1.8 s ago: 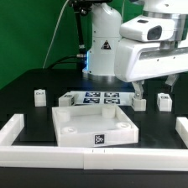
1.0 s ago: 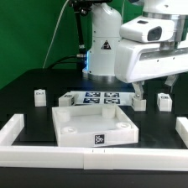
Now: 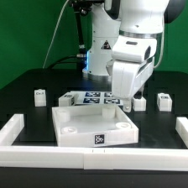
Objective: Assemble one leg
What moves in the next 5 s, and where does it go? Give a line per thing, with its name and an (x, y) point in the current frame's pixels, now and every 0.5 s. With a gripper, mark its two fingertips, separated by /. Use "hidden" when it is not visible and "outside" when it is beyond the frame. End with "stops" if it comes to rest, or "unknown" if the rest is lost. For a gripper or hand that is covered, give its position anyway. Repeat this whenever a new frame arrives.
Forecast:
white square tabletop: (93, 125) (93, 125) (93, 125) (93, 125) (93, 125) (94, 125) (99, 125) (116, 130) (140, 136) (146, 136) (146, 136)
gripper: (129, 109)/(137, 99) (113, 105)/(109, 95) (105, 106)/(100, 95) (97, 115)/(90, 103) (96, 115)/(92, 108) (94, 112)/(93, 111) (94, 112)/(94, 111) (124, 117)/(124, 116) (145, 123)/(145, 121) (149, 123)/(149, 121) (151, 128)/(146, 117)

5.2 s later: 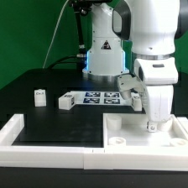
gripper: (151, 129)/(146, 116) (150, 114)/(150, 103) (150, 104)/(152, 94) (144, 103)/(160, 96) (153, 99)/(179, 98) (152, 98)/(178, 97) (151, 95)/(177, 95) (153, 93)/(177, 93) (153, 98)/(177, 99) (156, 99)/(175, 99) (160, 99)/(171, 99)

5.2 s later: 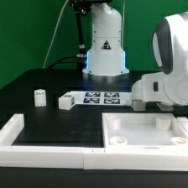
white table leg with tags: (164, 102) (165, 90) (167, 87) (169, 88) (170, 88) (171, 89) (174, 94) (180, 103) (180, 103) (179, 108) (184, 115)
gripper: (160, 99)/(171, 99) (160, 80)/(171, 80) (163, 86)/(175, 85) (164, 80)/(177, 79) (162, 83)/(175, 82) (163, 85)/(176, 84) (163, 89)/(177, 87) (169, 98)/(184, 96) (169, 99)/(184, 97) (167, 102)/(182, 100) (172, 110)/(186, 107)

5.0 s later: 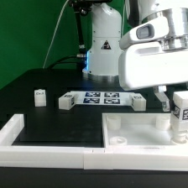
white table leg with tags: (184, 115) (183, 119) (181, 122) stops
gripper: (172, 110)/(186, 107) (171, 114)/(186, 112) (170, 115)/(184, 113) (162, 117)/outside (161, 116)/outside (162, 105)/outside (161, 107)/outside (165, 110)/outside (173, 111)/outside (176, 110)/outside (173, 109)/outside

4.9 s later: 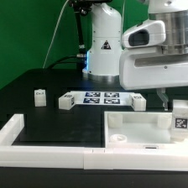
white table leg with tags: (181, 122) (180, 123) (181, 125) (181, 125) (181, 125) (181, 125) (184, 125) (181, 125) (179, 125) stops
gripper: (173, 109)/outside (173, 109)/outside (177, 108)/(186, 113) (169, 108)/outside (165, 114)/outside (170, 116)/outside (176, 114)/outside (173, 113)/outside (173, 112)/(186, 115) (179, 111)/(186, 115) (171, 110)/outside

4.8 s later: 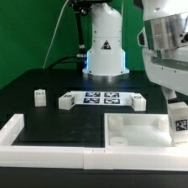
gripper: (177, 109)/outside (163, 112)/outside (159, 117)/outside (169, 116)/(186, 113) (170, 115)/(186, 115) (172, 113)/(183, 117) (172, 113)/(181, 118) (164, 113)/outside (163, 117)/outside (169, 118)/outside (172, 117)/outside

